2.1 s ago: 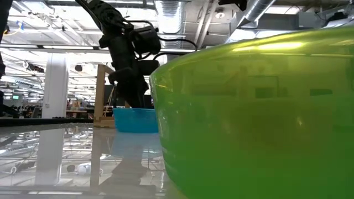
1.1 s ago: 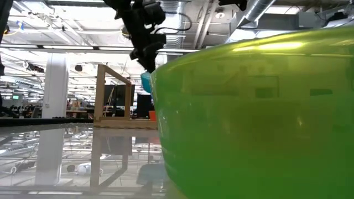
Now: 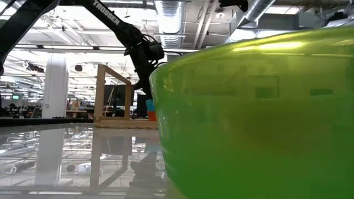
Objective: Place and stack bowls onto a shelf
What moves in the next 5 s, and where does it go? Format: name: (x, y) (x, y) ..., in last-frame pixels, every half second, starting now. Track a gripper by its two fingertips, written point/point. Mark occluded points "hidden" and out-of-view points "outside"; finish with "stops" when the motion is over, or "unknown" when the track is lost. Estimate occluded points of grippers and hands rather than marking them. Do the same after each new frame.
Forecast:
small blue bowl: (161, 108) (161, 111) (161, 113) (161, 116) hidden hidden hidden hidden hidden hidden hidden
robot's left gripper: (158, 103)/(158, 103) (161, 102)/(163, 102) (159, 103)/(161, 102) (156, 115)/(158, 115) (167, 111)/(167, 111) (177, 106)/(177, 106) (178, 103)/(181, 103) (154, 101)/(154, 100) (170, 112)/(170, 112) (182, 113)/(182, 113) (172, 107)/(172, 107)

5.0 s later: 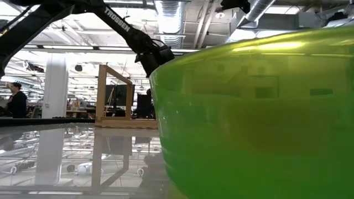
robot's left gripper: (172, 107)/(172, 107) (191, 98)/(191, 98) (183, 109)/(183, 109) (181, 106)/(181, 106) (186, 88)/(186, 88) (179, 94)/(183, 92) (183, 108)/(188, 108) (182, 109)/(187, 109) (182, 65)/(183, 59) (184, 39)/(180, 27) (193, 39)/(191, 25)
robot's right gripper: (221, 4)/(222, 9) (221, 7)/(222, 12) (221, 9)/(222, 14) (221, 9)/(222, 13) (221, 9)/(222, 13) (221, 10)/(222, 14) (222, 11)/(223, 16) (222, 12)/(224, 16) (237, 22)/(238, 27) (238, 19)/(239, 24) (243, 23)/(244, 28)

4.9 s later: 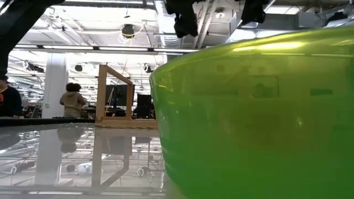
small pink bowl: (275, 126) (275, 126) (275, 126) (275, 124) (264, 106) (221, 62) hidden hidden hidden hidden hidden
robot's left gripper: (196, 34)/(193, 20) (207, 73)/(211, 61) (232, 86)/(243, 76) (240, 100)/(253, 91) (231, 141)/(234, 140) (212, 71)/(212, 71) (178, 40)/(178, 40) (180, 64)/(180, 64) (199, 82)/(199, 82) (201, 88)/(201, 88) (203, 100)/(203, 100)
robot's right gripper: (242, 20)/(243, 25) (246, 25)/(248, 30) (248, 28)/(250, 32) (249, 28)/(250, 32) (248, 28)/(249, 32) (248, 28)/(250, 32) (241, 29)/(243, 33) (236, 28)/(238, 32) stops

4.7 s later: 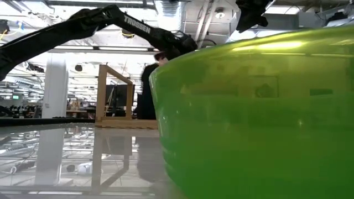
translucent green bowl: (259, 116) (259, 116) (259, 116) (259, 116) (259, 116) (259, 116) (259, 116) (259, 116) (259, 116) (256, 119) (236, 93)
robot's left gripper: (203, 93)/(203, 93) (204, 102)/(204, 102) (207, 102)/(209, 101) (200, 103)/(206, 102) (191, 65)/(194, 60) (180, 2)/outside outside outside (227, 83)/(250, 65) (217, 125)/(229, 121) (202, 124)/(202, 124)

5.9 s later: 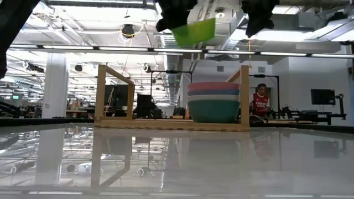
translucent green bowl: (194, 33) (193, 53) (200, 75) (206, 83) hidden hidden hidden hidden hidden hidden hidden
robot's left gripper: (188, 41)/(188, 41) (186, 58)/(186, 58) (193, 81)/(193, 81) (201, 91)/(201, 91) (201, 100)/(201, 100) (201, 100)/(201, 100) (203, 99)/(207, 98) (205, 76)/(208, 73) outside outside outside
robot's right gripper: (245, 35)/(248, 38) (242, 34)/(244, 37) (241, 34)/(244, 37) (241, 34)/(244, 37) (241, 34)/(244, 37) (241, 34)/(244, 37) (241, 34)/(244, 37) (240, 33)/(242, 36) outside outside outside

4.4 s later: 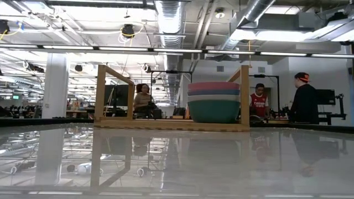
robot's left gripper: outside outside (122, 20)/(123, 14) (103, 29)/(103, 22) (93, 34)/(92, 27) (91, 36)/(88, 28) (90, 35)/(86, 27) (90, 45)/(85, 35) (84, 43)/(77, 33) (84, 44)/(80, 35) (86, 49)/(84, 40)
robot's right gripper: outside outside outside outside/(274, 2) (289, 5)/(285, 12) (275, 33)/(272, 41) (278, 30)/(275, 36) (277, 38)/(273, 45) (277, 38)/(274, 45) (274, 44)/(271, 49) (271, 52)/(270, 57)

